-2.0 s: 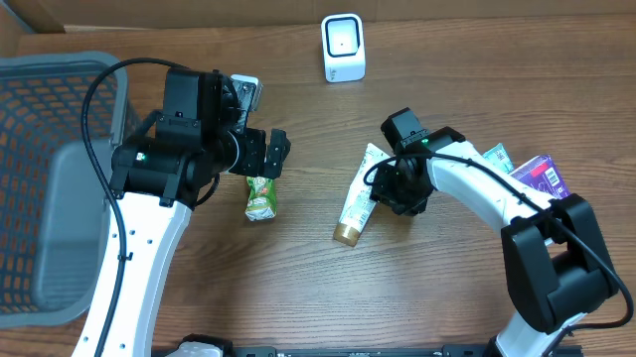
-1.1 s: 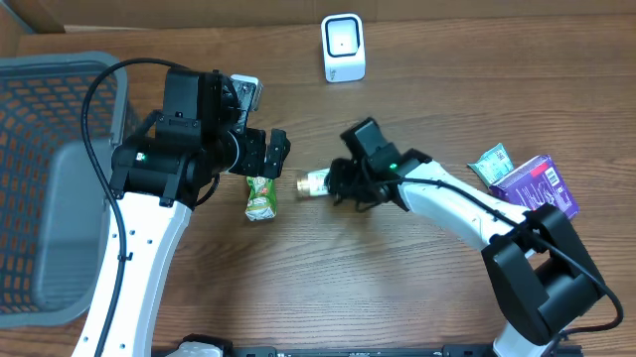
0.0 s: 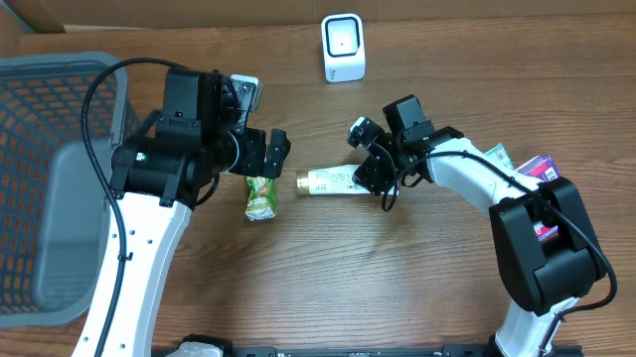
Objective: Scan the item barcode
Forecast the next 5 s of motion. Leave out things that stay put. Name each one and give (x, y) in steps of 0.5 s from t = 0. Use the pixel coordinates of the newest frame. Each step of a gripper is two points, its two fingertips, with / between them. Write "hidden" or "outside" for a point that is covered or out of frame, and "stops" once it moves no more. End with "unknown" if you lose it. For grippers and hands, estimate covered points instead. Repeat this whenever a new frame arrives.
white tube with gold cap: (350, 179) (347, 191) (345, 202) (343, 213) (345, 212) (361, 176) (385, 112) (392, 86) (371, 24) (358, 19) (360, 36)
robot's right gripper: (358, 182)/(376, 159) (361, 215)/(384, 204) (344, 223)/(368, 223) (347, 232)/(366, 226) (350, 236)/(353, 234) (363, 192)/(363, 192) (390, 151)/(390, 151) (386, 140)/(386, 140) (376, 62)/(377, 62) (380, 42)/(381, 42) (381, 58)/(381, 58)

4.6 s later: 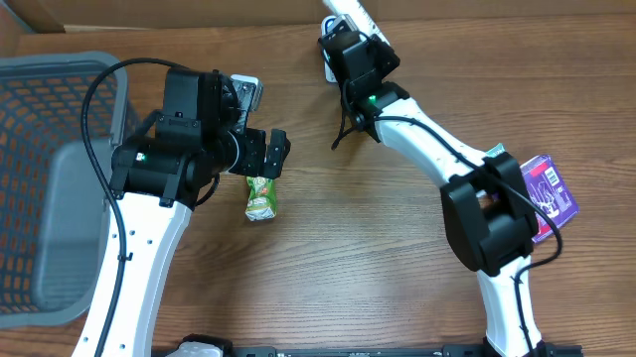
white tube with gold cap: (356, 22) (360, 40) (351, 53) (390, 82) (442, 115) (483, 144) (483, 153) stops
green snack pouch: (260, 188) (260, 188) (260, 188) (260, 188) (260, 188) (260, 188) (260, 188) (260, 188) (260, 188) (260, 188) (255, 201)
robot's left gripper: (231, 137)/(285, 147) (231, 137)/(285, 147) (231, 137)/(285, 147) (231, 137)/(285, 147) (231, 137)/(285, 147) (231, 137)/(285, 147) (231, 137)/(285, 147) (231, 137)/(285, 147) (210, 110)/(269, 121) (147, 114)/(214, 110) (178, 120)/(236, 116)
robot's right gripper: (378, 45)/(378, 45) (387, 57)/(387, 57) (381, 63)/(382, 63) (362, 91)/(362, 91) (476, 122)/(476, 122) (465, 160)/(474, 168) (442, 126)/(474, 150) (339, 148)/(380, 164) (293, 158)/(334, 169) (255, 191)/(291, 193) (267, 202)/(269, 202)

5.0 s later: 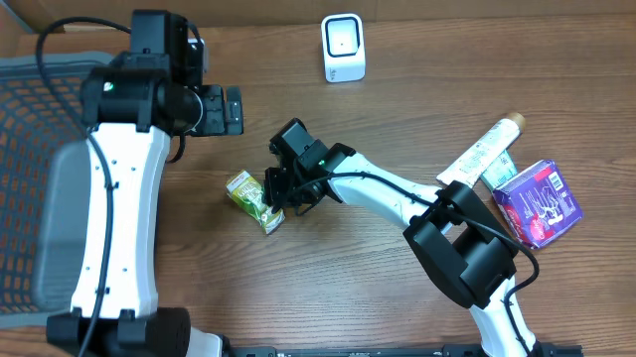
green snack pouch: (255, 201) (286, 203) (316, 200) (347, 197) (359, 195) (358, 196) (349, 203) (345, 206) (335, 219) (344, 200) (385, 131)
robot's left gripper: (178, 120)/(236, 116) (190, 128)/(244, 124) stops
robot's right gripper: (267, 202)/(269, 202) (303, 202)/(303, 202) (376, 187)/(380, 188) (369, 183)/(401, 180) (368, 192)/(396, 183) (364, 198)/(384, 190) (360, 199)/(360, 198) (352, 207)/(369, 199) (343, 219)/(346, 218) (349, 202)/(350, 202) (406, 131)/(406, 131)

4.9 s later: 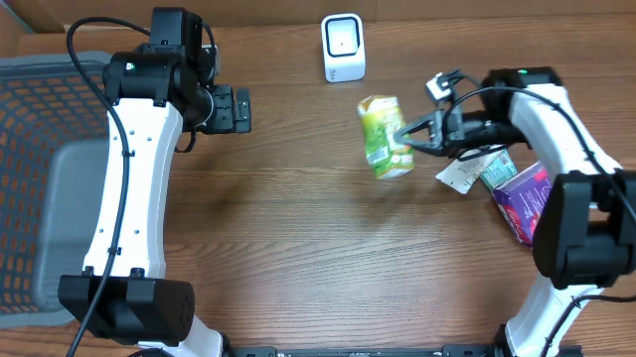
green snack pouch: (385, 137) (388, 106) (378, 56) hidden hidden (338, 20) (333, 23) (329, 26) (329, 24) (329, 29) (327, 38)
robot's right gripper: (397, 140)/(397, 140) (409, 89)/(409, 89) (394, 67)/(394, 67) (368, 12)/(368, 12) (350, 25)/(350, 25) (330, 35)/(330, 35) (324, 39)/(324, 39) (332, 37)/(332, 37) (331, 31)/(331, 31) (332, 36)/(332, 36) (331, 37)/(331, 37)

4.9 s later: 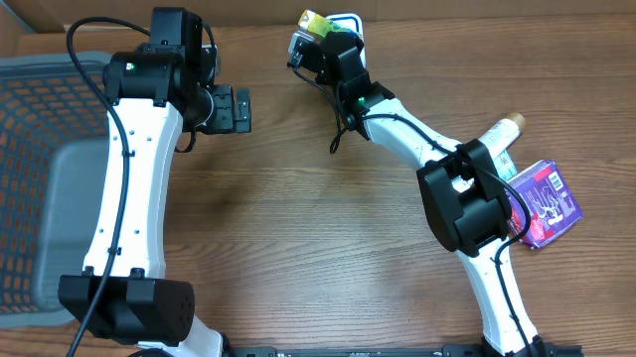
green snack pouch: (329, 29) (320, 73) (398, 124) (527, 160) (530, 162) stops
robot's right gripper: (332, 36)/(332, 36) (327, 71)/(327, 71) (425, 101)/(425, 101) (528, 149)/(539, 159) (514, 135)/(553, 159) (511, 175)/(566, 204) (510, 142)/(561, 159) (472, 193)/(528, 186) (467, 204)/(521, 196) stops

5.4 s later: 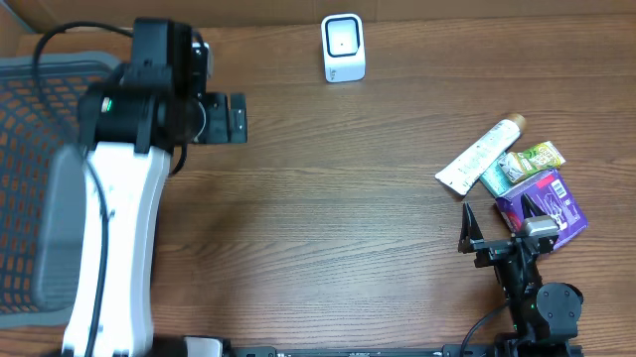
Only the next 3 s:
robot's left gripper: (181, 123)/(241, 120) (184, 117)/(243, 121) (179, 185)/(240, 195) (196, 205)/(249, 216) stops

